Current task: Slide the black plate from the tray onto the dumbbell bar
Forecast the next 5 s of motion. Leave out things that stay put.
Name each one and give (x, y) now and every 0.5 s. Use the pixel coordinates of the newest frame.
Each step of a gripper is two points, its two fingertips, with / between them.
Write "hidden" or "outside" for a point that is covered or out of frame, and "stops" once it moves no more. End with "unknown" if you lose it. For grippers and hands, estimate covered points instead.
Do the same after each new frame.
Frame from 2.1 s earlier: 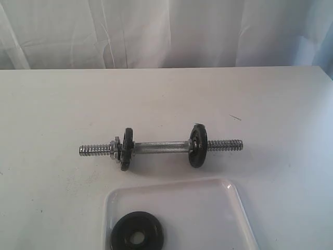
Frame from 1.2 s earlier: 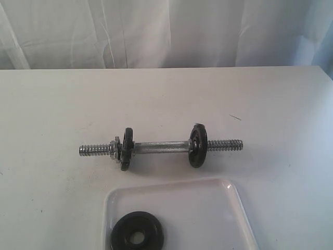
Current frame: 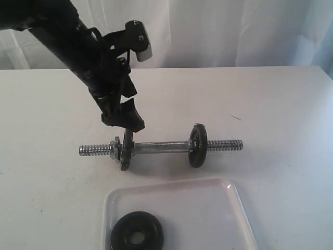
dumbbell with threaded chrome bar: (161, 147) (161, 147) (161, 147) (161, 147) (161, 147) (161, 147) (160, 147) (160, 145) (161, 138) (163, 132) (157, 130)
robot's left gripper: (130, 96)/(141, 129) (156, 127)/(157, 167) (164, 128)/(167, 167) (165, 134)/(169, 171) (164, 134)/(167, 171) (163, 143)/(168, 168) (164, 150)/(167, 163) (164, 146)/(168, 159) (162, 143)/(167, 156) (166, 128)/(171, 142) (162, 118)/(168, 132)

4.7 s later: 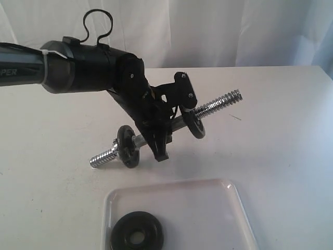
dumbbell with threaded chrome bar: (163, 130) (152, 130) (125, 139) (97, 148) (88, 156) (79, 177) (64, 170) (57, 168) (53, 167) (52, 165) (51, 163)
robot's left gripper: (165, 124)/(170, 138) (153, 125)/(160, 139) (120, 136)/(127, 151) (94, 142)/(103, 158) (90, 147)/(99, 163) (84, 165)/(93, 180) (68, 161)/(78, 175) (59, 158)/(70, 171) (54, 160)/(65, 172) (54, 160)/(64, 173) (52, 158)/(64, 170)
robot's right gripper: outside outside outside outside outside outside (298, 130)/(298, 130) (231, 107)/(231, 107) (142, 196)/(179, 173) (111, 235)/(154, 206) (84, 132)/(133, 143)

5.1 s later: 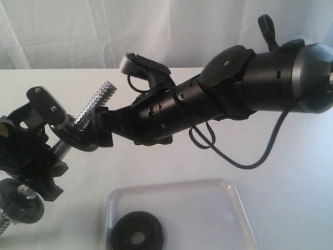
black weight plate: (137, 236) (137, 236) (137, 236) (137, 236) (137, 236) (137, 236) (137, 236) (137, 236) (137, 236) (146, 240) (158, 236)
robot's left gripper: (51, 155)/(63, 167) (48, 158)/(59, 170) (47, 161)/(58, 174) stops
robot's right gripper: (83, 141)/(132, 141) (115, 193)/(155, 164) (118, 231)/(149, 183) outside/(144, 209) outside/(145, 213) outside/(147, 216) outside/(147, 221) outside/(145, 217) outside/(146, 218) outside/(154, 224) outside/(165, 227)

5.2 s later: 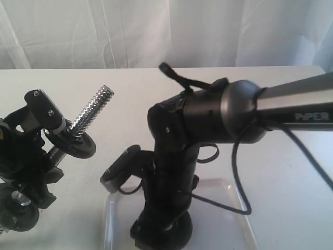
dumbbell with threaded chrome bar: (47, 167) (47, 167) (47, 167) (55, 172) (66, 179) (66, 179) (67, 180) (69, 182) stops
black weight plate: (164, 229) (160, 186) (155, 143) (179, 118) (159, 102) (164, 106) (163, 99) (155, 103) (150, 108) (151, 113) (152, 115)
robot's left gripper: (47, 161)/(58, 174) (47, 161)/(58, 174) (47, 161)/(58, 174) (57, 165)/(67, 179) (68, 171)/(78, 186) (69, 171)/(78, 186) (69, 171)/(78, 186) (74, 174)/(82, 191) stops
robot's right gripper: outside/(173, 211) (130, 217)/(165, 176) (130, 156)/(164, 134) (159, 124)/(184, 114) (141, 102)/(163, 104) (145, 103)/(170, 110) (144, 93)/(171, 102) (135, 98)/(164, 107) (128, 103)/(157, 110) (129, 105)/(158, 113) (130, 112)/(159, 119)

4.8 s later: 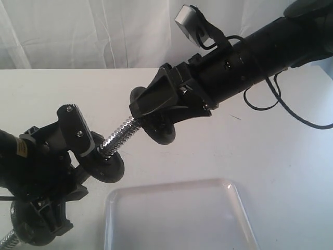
dumbbell with threaded chrome bar: (70, 184) (70, 184) (66, 191) (61, 198) (58, 202) (64, 192) (70, 184) (70, 184) (70, 185) stops
black weight plate: (152, 116) (151, 113) (146, 118) (142, 123) (138, 126) (143, 122) (142, 119) (139, 122) (136, 125) (132, 131) (128, 136)
robot's left gripper: (74, 175)/(83, 191) (74, 175)/(83, 191) (73, 176)/(81, 193) (69, 181)/(77, 199) (62, 194)/(69, 212) (68, 185)/(76, 202) (74, 175)/(83, 192) stops
robot's right gripper: (131, 112)/(159, 120) (129, 109)/(157, 117) (121, 107)/(151, 115) (115, 113)/(145, 117) (116, 126)/(143, 129) (122, 122)/(148, 125) (122, 117)/(148, 122) (117, 120)/(143, 125) stops

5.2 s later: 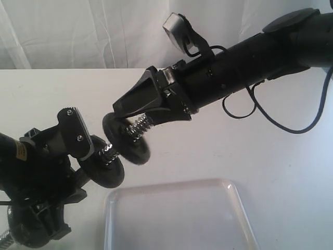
dumbbell with threaded chrome bar: (69, 187) (62, 201) (70, 200) (81, 185) (91, 167) (101, 149) (123, 153) (143, 149) (146, 149) (148, 147) (149, 145)
black weight plate: (126, 139) (112, 173) (116, 176) (126, 164) (136, 150) (146, 136) (168, 147) (188, 145) (190, 145) (193, 144) (194, 141)
robot's left gripper: (73, 176)/(82, 193) (58, 201)/(65, 220) (76, 188)/(84, 205) (73, 183)/(80, 199) (98, 150)/(103, 165) (110, 139)/(114, 153) (131, 143)/(134, 158) (151, 140)/(154, 155) (155, 139)/(158, 154) (155, 139)/(158, 154) (180, 94)/(186, 111)
robot's right gripper: (113, 113)/(141, 122) (111, 112)/(139, 120) (175, 96)/(181, 96) (227, 95)/(227, 95) (234, 98)/(234, 98) (277, 96)/(277, 96) outside outside outside stops

